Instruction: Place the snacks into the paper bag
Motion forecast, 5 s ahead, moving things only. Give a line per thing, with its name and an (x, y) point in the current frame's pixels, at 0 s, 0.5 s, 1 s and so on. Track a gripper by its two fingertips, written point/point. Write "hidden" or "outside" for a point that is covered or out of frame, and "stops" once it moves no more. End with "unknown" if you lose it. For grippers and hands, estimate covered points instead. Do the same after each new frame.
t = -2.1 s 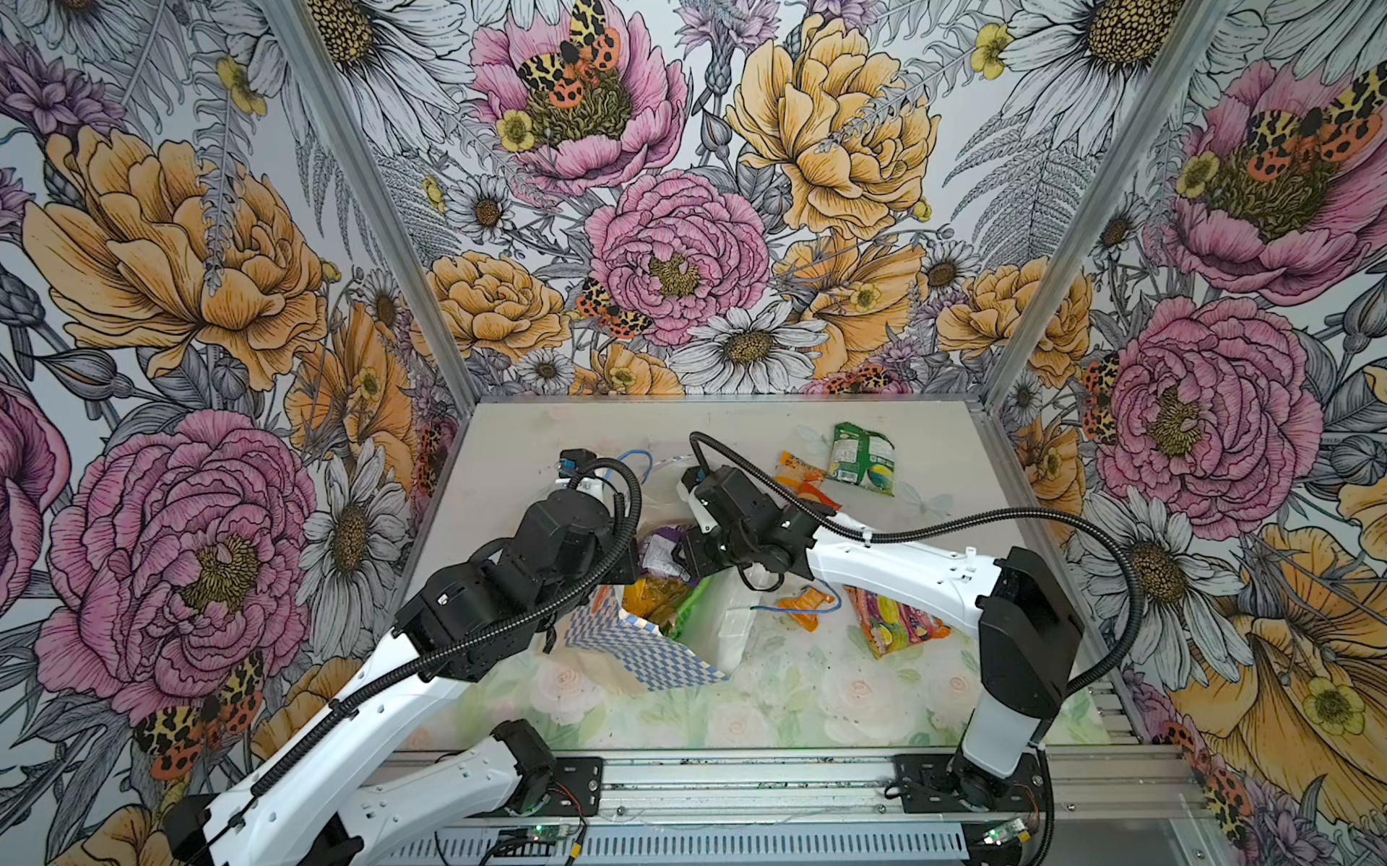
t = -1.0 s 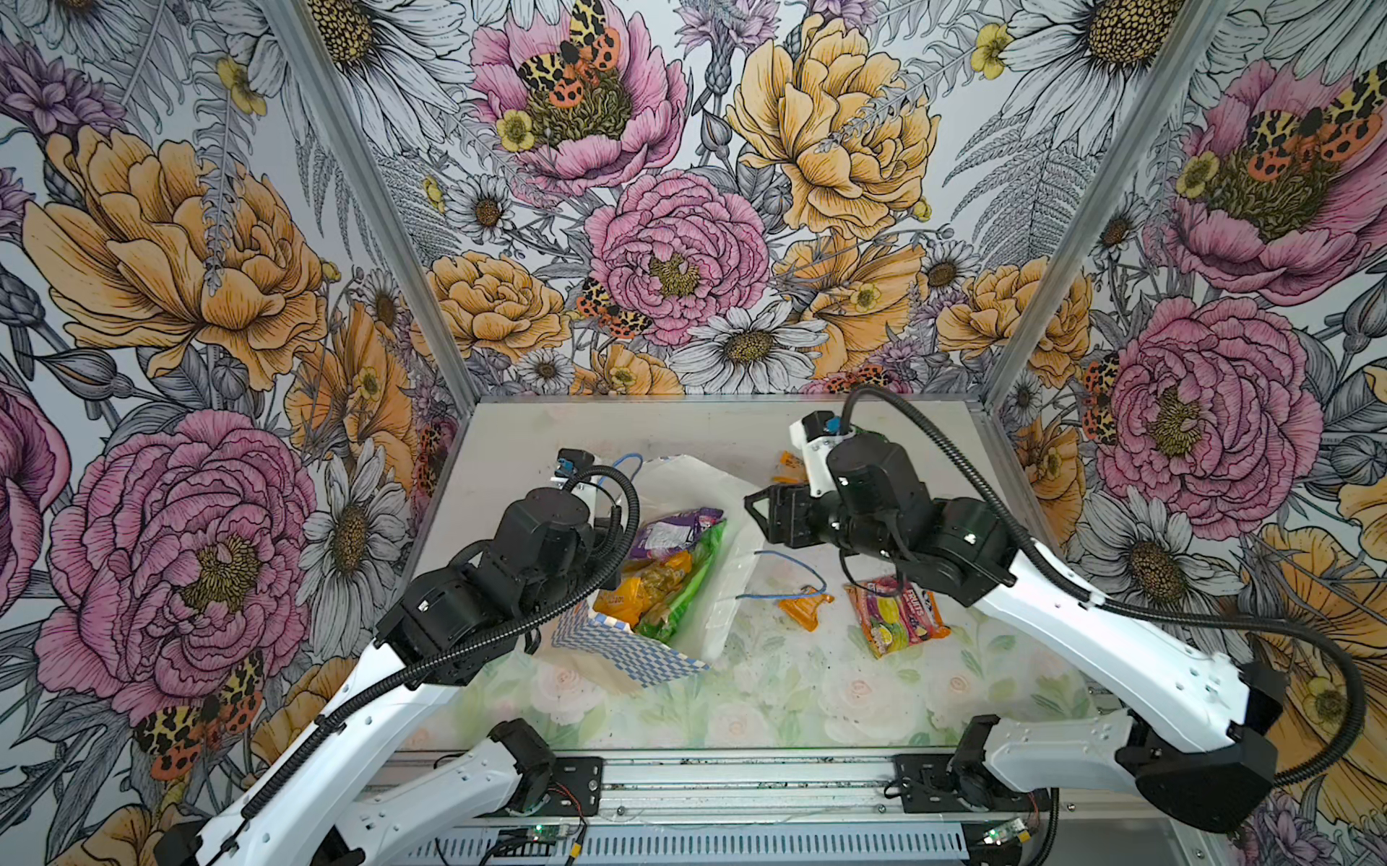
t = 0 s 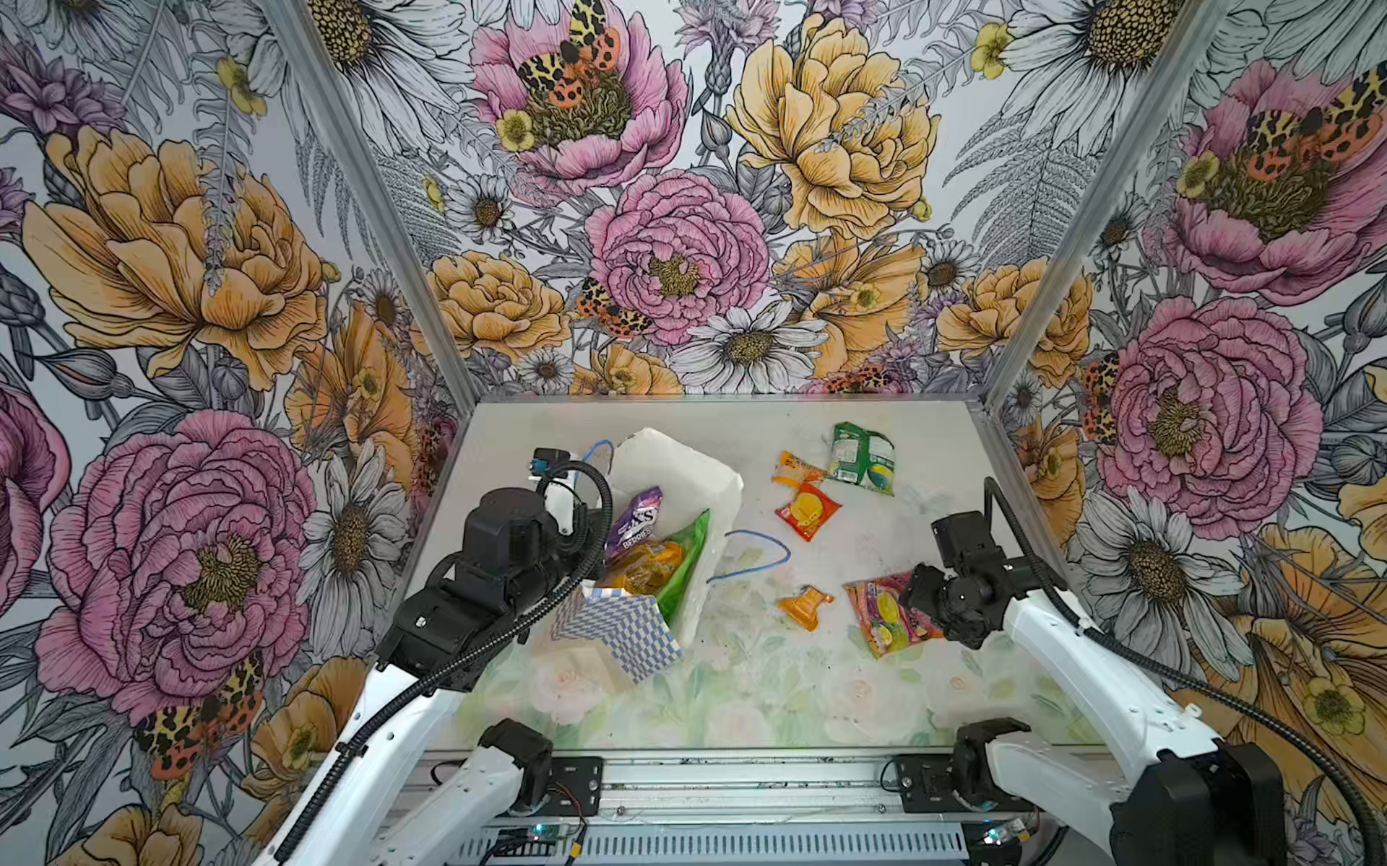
orange Fox's candy packet: (895, 613) (889, 608) (878, 602) (874, 600) (875, 599) (873, 595) (871, 591) (857, 589) (842, 587) stops
robot's right gripper: (906, 599)/(949, 625) (881, 609)/(918, 634) (879, 579)/(912, 604) (896, 588)/(928, 614) (889, 598)/(913, 616) (903, 606)/(904, 606) (906, 598)/(907, 599) (917, 560)/(918, 561) (905, 520)/(912, 525) (830, 581)/(864, 587) (785, 564)/(823, 568)

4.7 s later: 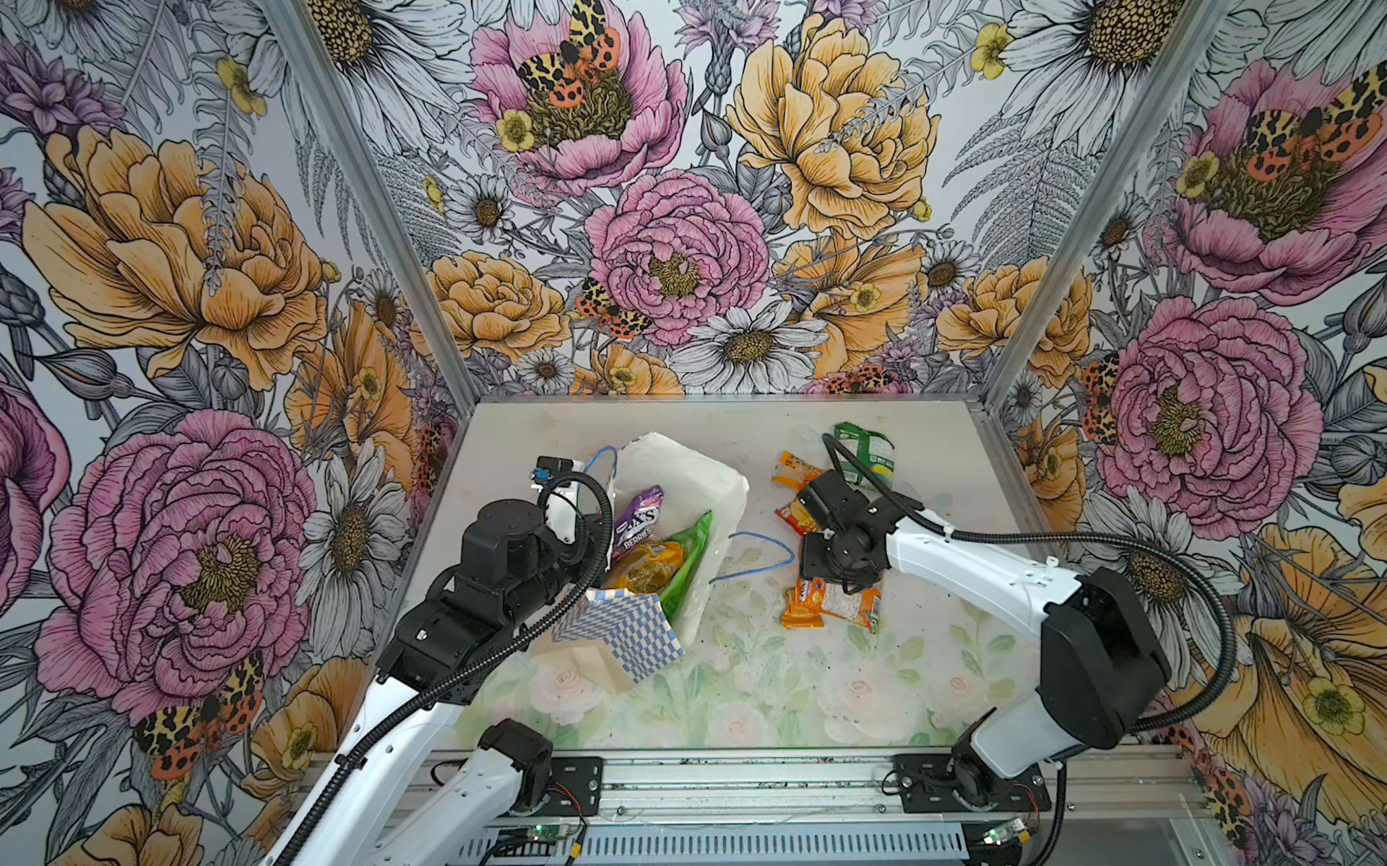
orange Fox's candy packet: (836, 589) (836, 593) (834, 591) (836, 565) (840, 526) (837, 460) (759, 434) (691, 458) (659, 492) (626, 526) (617, 546)
robot's right gripper: (807, 569)/(843, 574) (790, 573)/(822, 574) (810, 579)/(819, 579) (824, 569)/(825, 569) (849, 519)/(850, 520) (853, 452)/(854, 452) (774, 412)/(775, 412) (672, 461)/(672, 462) (645, 507)/(646, 507) (625, 514)/(626, 515) (617, 528)/(618, 529)

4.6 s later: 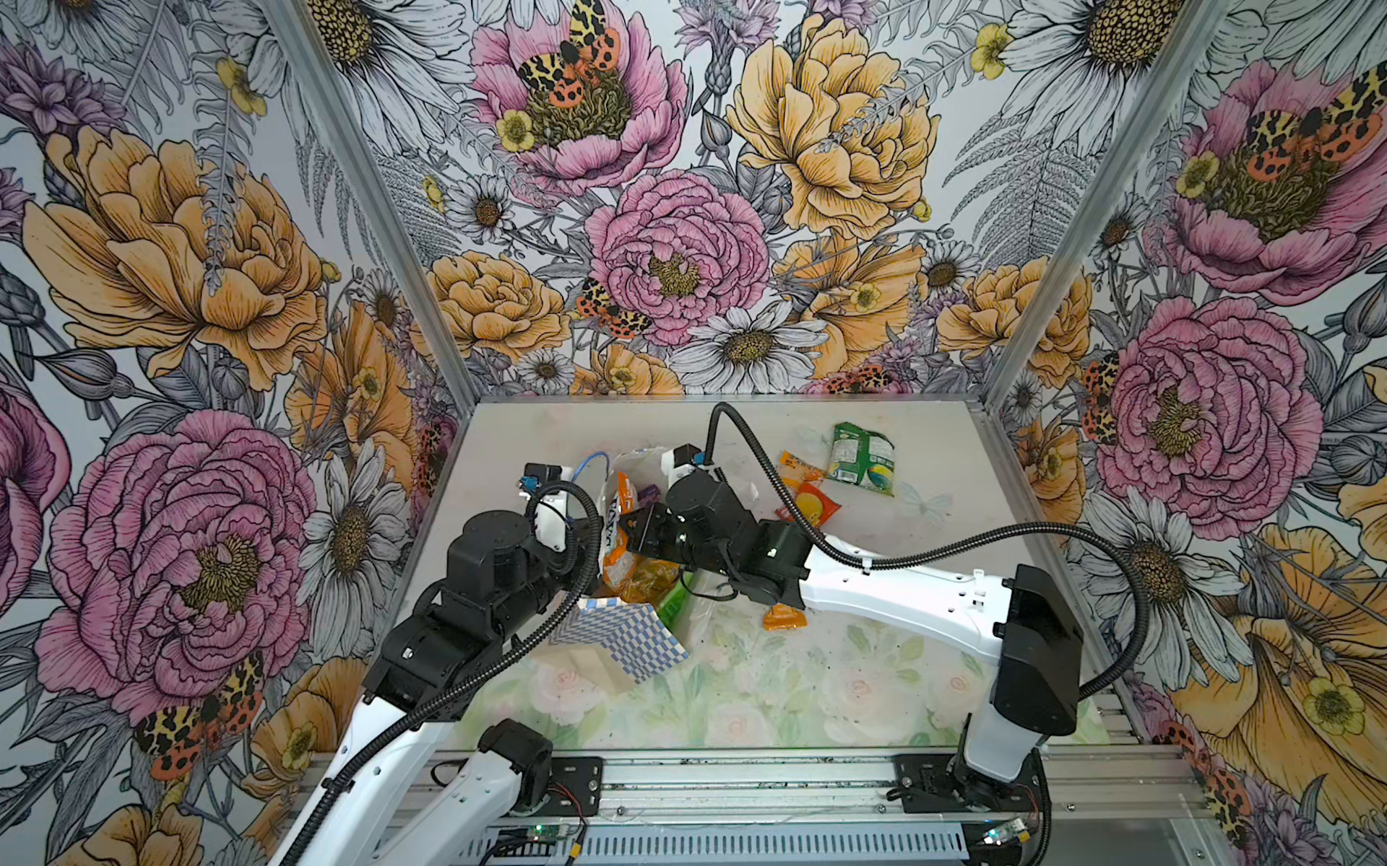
checkered paper bag: (648, 565) (645, 565) (643, 565) (640, 564) (639, 563) (645, 557) (707, 548) (701, 553) stops
orange Fox's candy packet: (620, 533) (616, 549) (613, 565) (610, 572) (609, 572) (609, 570) hidden hidden (636, 577) stops
purple Fox's candy packet: (635, 517) (630, 517) (624, 517) (621, 517) (620, 517) (618, 515) (686, 511) (673, 520) (645, 520) stops
robot's left gripper: (600, 521)/(601, 521) (600, 521)/(601, 521) (599, 521)/(600, 521) (596, 520)/(597, 520) (595, 519)/(596, 520) (598, 519)/(599, 519) (664, 515)/(665, 515) (647, 523)/(648, 523) (616, 527)/(617, 527) (627, 529)/(628, 529) (628, 528)/(629, 528)
robot's right gripper: (623, 518)/(624, 519) (618, 529)/(619, 529) (612, 523)/(640, 532) (675, 507)/(710, 515) (693, 565)/(732, 572) (691, 553)/(693, 554) (748, 504)/(749, 505) (750, 508)/(751, 508) (717, 516)/(729, 516) (704, 489)/(736, 489) (759, 474)/(792, 474)

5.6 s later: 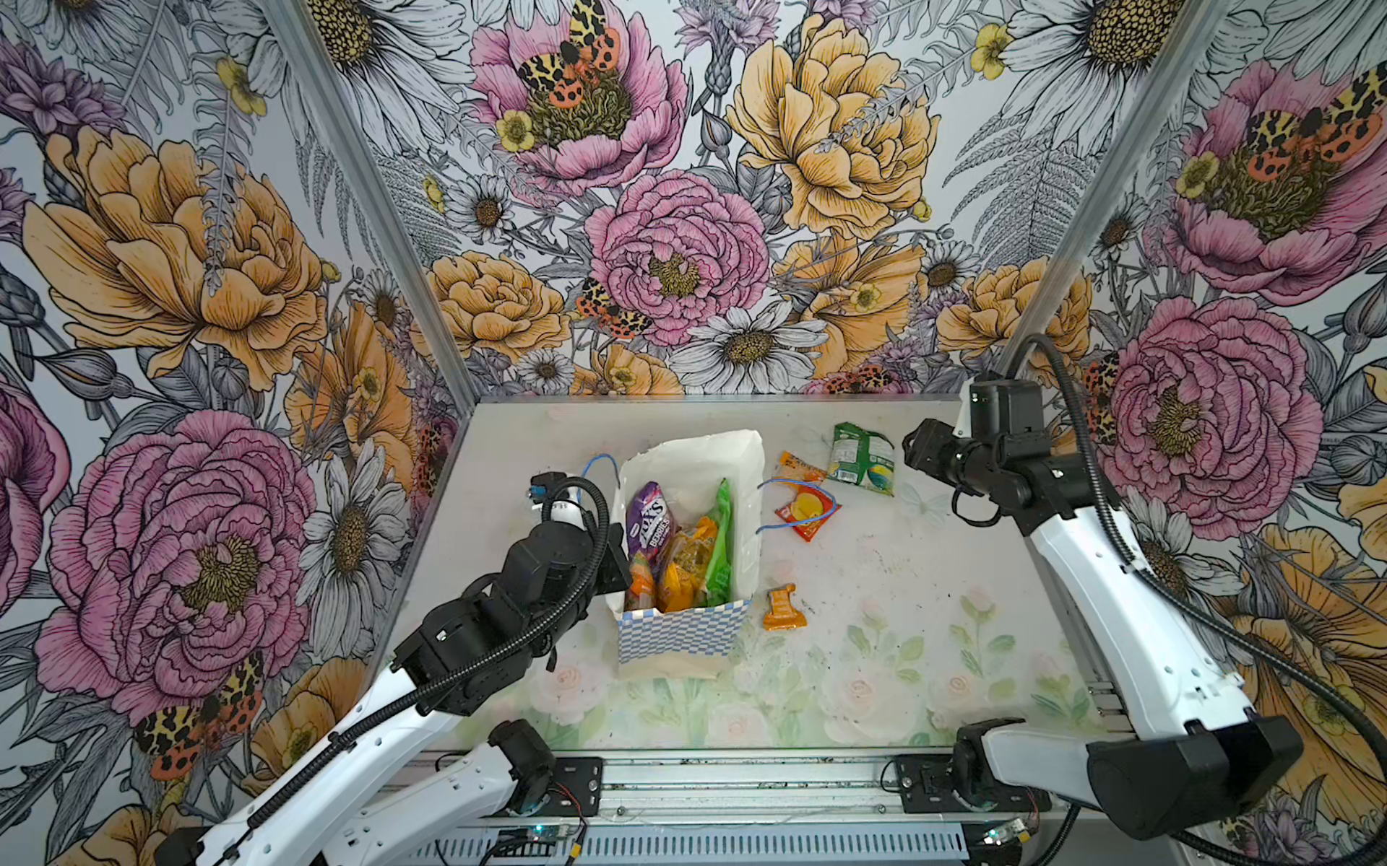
green Fox's candy packet: (863, 457) (863, 457) (863, 457) (860, 465) (876, 495) (904, 517) (922, 501) (918, 455) (834, 458) (759, 479) (735, 522)
robot's left gripper: (618, 528)/(619, 528) (619, 529)/(620, 529) (622, 528)/(623, 528) (622, 527)/(623, 527) (619, 530)/(620, 530) (614, 526)/(615, 526) (629, 522)/(630, 523) (634, 522)/(635, 522) (647, 520)/(648, 520) stops
robot's right gripper: (907, 440)/(939, 455) (874, 448)/(907, 461) (876, 438)/(907, 450) (864, 441)/(885, 452) (883, 477)/(884, 478) (919, 497)/(920, 498) (946, 485)/(946, 486) (951, 418)/(952, 419) (865, 403)/(866, 404) (767, 441)/(768, 441) (745, 480)/(746, 481)

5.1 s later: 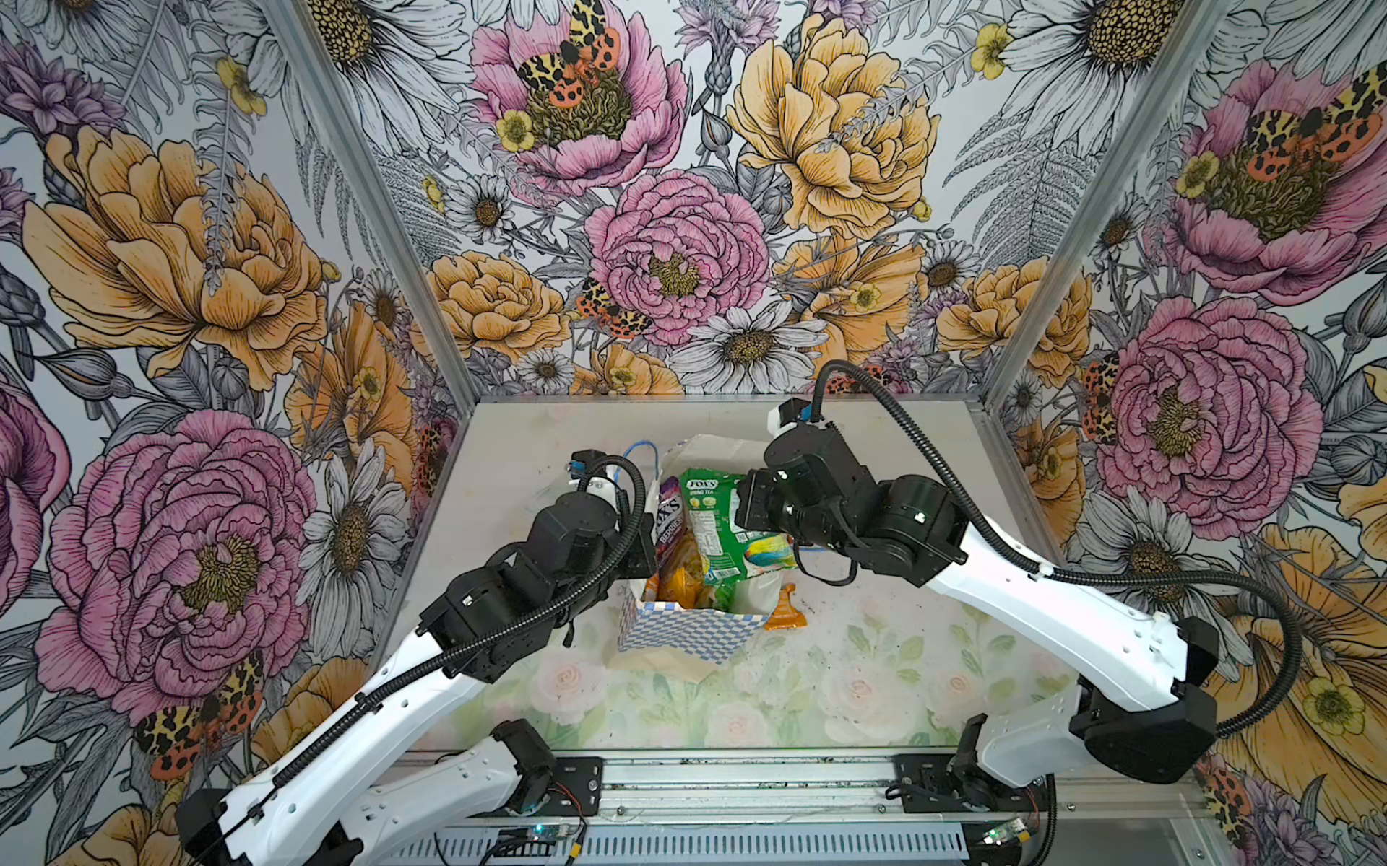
green Fox's candy packet: (732, 530) (710, 553) (700, 565) (695, 573) (683, 583) (670, 595) stops
robot's right gripper: (741, 487)/(742, 487) (712, 513)/(713, 513) (691, 519)/(692, 519) (675, 527)/(682, 529) (657, 523)/(686, 530) (697, 475)/(736, 480) (848, 428)/(885, 440) (879, 498)/(912, 524) (840, 516)/(865, 542) (825, 523)/(849, 547) (815, 519)/(833, 535)

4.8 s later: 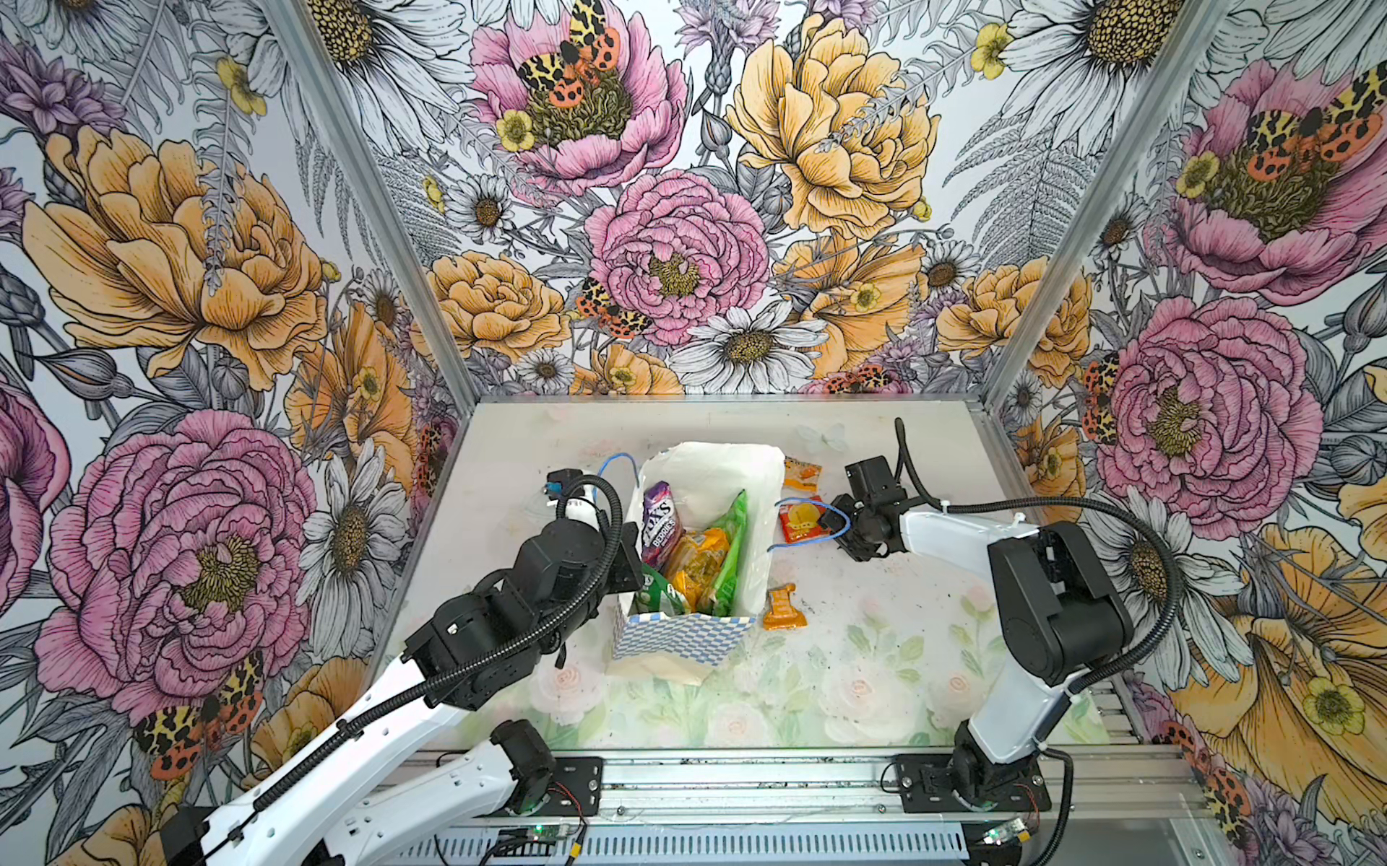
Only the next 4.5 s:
red and yellow snack packet: (802, 517) (800, 516) (803, 517) (820, 519) (843, 520) (871, 489) (889, 431) (780, 455) (715, 506) (679, 536)
robot's right gripper: (819, 521)/(840, 541) (817, 518)/(825, 525) (823, 519)/(823, 519) (837, 514)/(838, 514) (858, 512)/(859, 513) (890, 483)/(891, 483) (912, 427)/(913, 427) (800, 447)/(801, 447) (712, 502)/(713, 502) (688, 518)/(689, 518)

